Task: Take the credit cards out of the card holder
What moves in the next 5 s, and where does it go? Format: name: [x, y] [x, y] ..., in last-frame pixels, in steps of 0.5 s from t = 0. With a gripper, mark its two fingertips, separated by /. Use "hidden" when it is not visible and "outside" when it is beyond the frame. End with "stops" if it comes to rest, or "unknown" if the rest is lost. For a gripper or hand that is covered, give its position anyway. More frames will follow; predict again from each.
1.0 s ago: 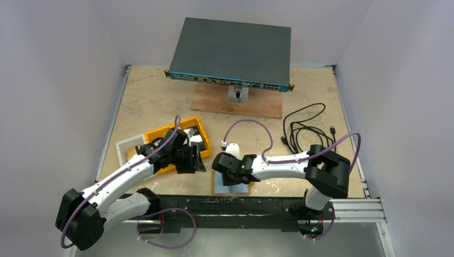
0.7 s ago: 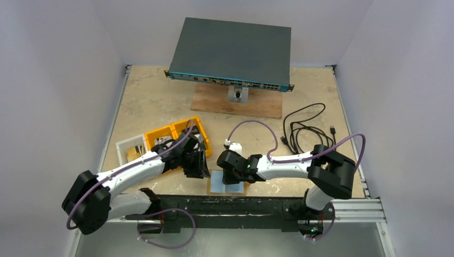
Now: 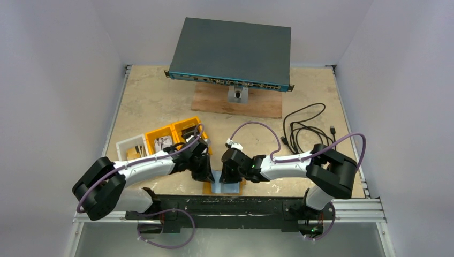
robot's left gripper: [214, 181]/[214, 181] [202, 178]/[212, 177] [206, 179]/[214, 178] [207, 178]/[207, 178] [203, 175]/[204, 175] [204, 174]/[204, 174] [205, 173]/[206, 173] [214, 174]/[222, 173] [222, 174]/[233, 173] [223, 174]/[235, 172] [216, 157]/[235, 157]
robot's right gripper: [221, 181]/[222, 181] [221, 181]/[222, 181] [221, 182]/[222, 182] [220, 181]/[222, 181] [219, 176]/[231, 174] [232, 178]/[242, 177] [236, 178]/[239, 178] [236, 178]/[238, 177] [236, 177]/[238, 177] [235, 176]/[242, 176] [232, 167]/[245, 167]

